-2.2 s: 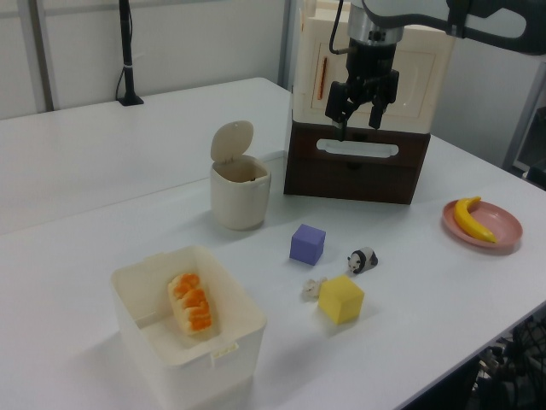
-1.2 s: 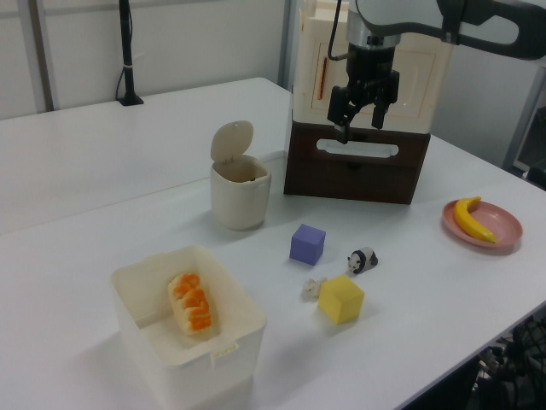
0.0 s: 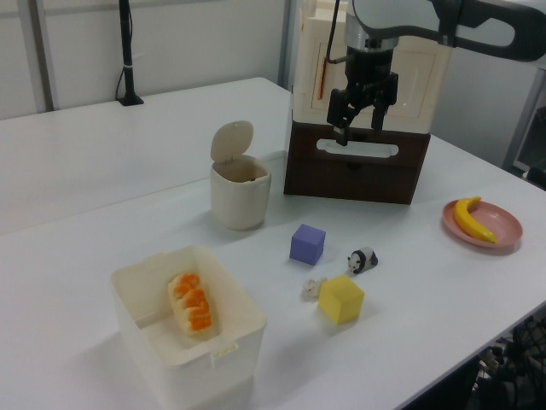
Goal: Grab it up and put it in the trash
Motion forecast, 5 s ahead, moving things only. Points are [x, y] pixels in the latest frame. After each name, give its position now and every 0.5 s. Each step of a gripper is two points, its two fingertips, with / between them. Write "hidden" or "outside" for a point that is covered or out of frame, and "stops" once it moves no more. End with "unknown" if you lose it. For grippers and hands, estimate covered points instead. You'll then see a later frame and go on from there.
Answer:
gripper: [375, 129]/[343, 143] [375, 129]/[343, 143] [376, 129]/[343, 143] [376, 129]/[343, 143] [377, 129]/[345, 143] [374, 147]/[343, 162] [350, 166]/[322, 185] [351, 195]/[325, 217] [357, 225]/[333, 249] [348, 234]/[324, 255] [350, 232]/[325, 253]

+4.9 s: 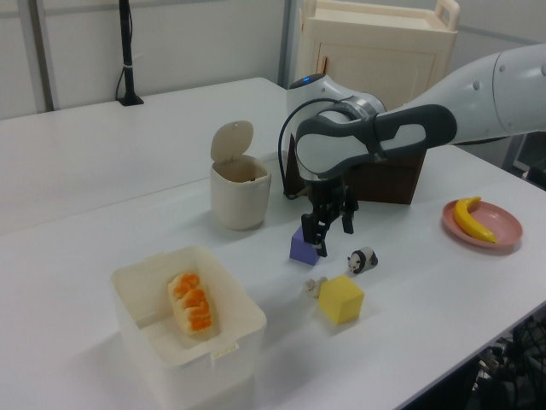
gripper: [348, 233]/[323, 254] [352, 236]/[327, 257] [343, 215]/[317, 236] [348, 234]/[322, 255] [340, 238]/[315, 260] [316, 232]/[290, 254] [321, 237]/[296, 260] [352, 252]/[326, 273] [341, 276]/[317, 300] [336, 267]/[313, 291] [326, 263]/[305, 286]

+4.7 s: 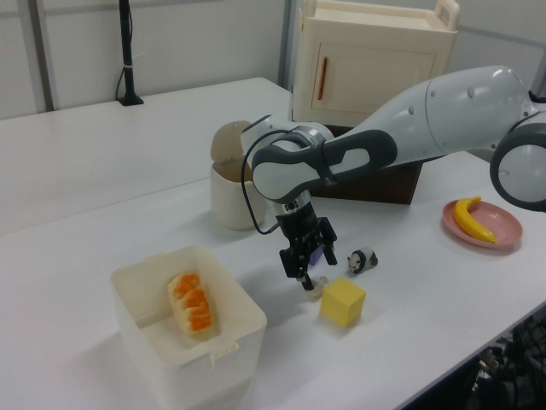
crumpled white paper: [317, 288] [316, 288] [323, 284] [325, 282] [320, 274] [308, 249] [303, 208] [292, 167] [276, 139] [268, 145] [261, 147]
gripper: [332, 265]/[310, 288] [325, 265]/[306, 286] [320, 279]/[315, 285] [318, 283]/[317, 283] [311, 271]/[311, 272] [295, 257]/[294, 258] [292, 205]/[291, 206] [285, 161]/[284, 161] [271, 134]/[270, 134] [263, 141]/[263, 141] [257, 144]/[257, 145]

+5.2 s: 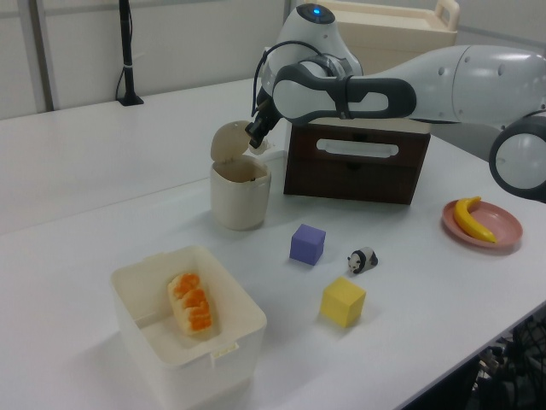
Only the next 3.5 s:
gripper: [256, 144]/[255, 145] [251, 145]/[243, 153] [257, 135]/[235, 152] [330, 120]/[304, 137] [370, 121]/[338, 136] [362, 124]/[330, 140] [355, 116]/[319, 129] [356, 115]/[320, 128]

